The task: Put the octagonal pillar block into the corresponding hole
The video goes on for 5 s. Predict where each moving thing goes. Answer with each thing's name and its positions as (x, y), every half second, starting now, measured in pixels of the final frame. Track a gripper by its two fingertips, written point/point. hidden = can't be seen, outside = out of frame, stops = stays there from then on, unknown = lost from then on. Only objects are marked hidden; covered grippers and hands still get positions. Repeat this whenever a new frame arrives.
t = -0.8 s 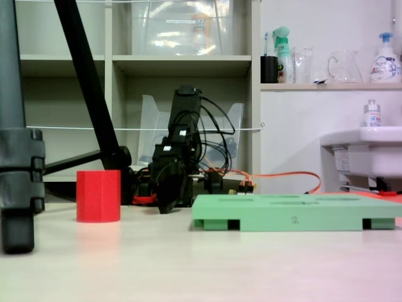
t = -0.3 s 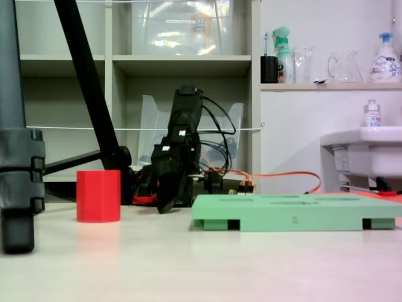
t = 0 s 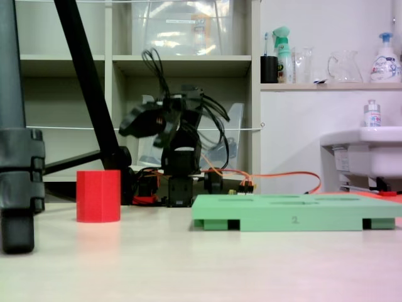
red octagonal pillar block: (99, 196) (99, 196) (99, 196) (98, 196) (98, 196) (106, 192) (165, 153) (266, 144) (319, 157) (329, 165) (335, 173)
gripper: (126, 135)/(150, 144) (111, 129)/(132, 131) (78, 152)/(119, 154) (75, 173)/(116, 174) (69, 188)/(111, 189) (84, 187)/(120, 187) (127, 147)/(163, 147) (250, 133)/(284, 123) (311, 164)/(344, 148) (318, 166)/(349, 150) (312, 165)/(344, 150)

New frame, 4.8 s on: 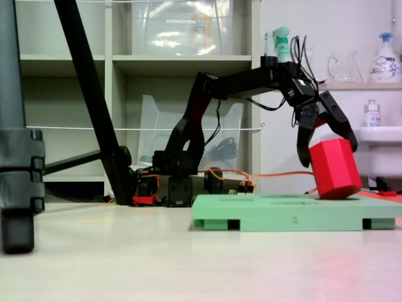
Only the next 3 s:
red octagonal pillar block: (335, 169) (336, 180) (338, 190) (338, 194) stops
gripper: (314, 167)/(346, 152) (310, 175)/(343, 161) (317, 185)/(351, 171) (313, 185)/(353, 169) (248, 65)/(279, 71) (128, 88)/(146, 110) (150, 179)/(155, 201)

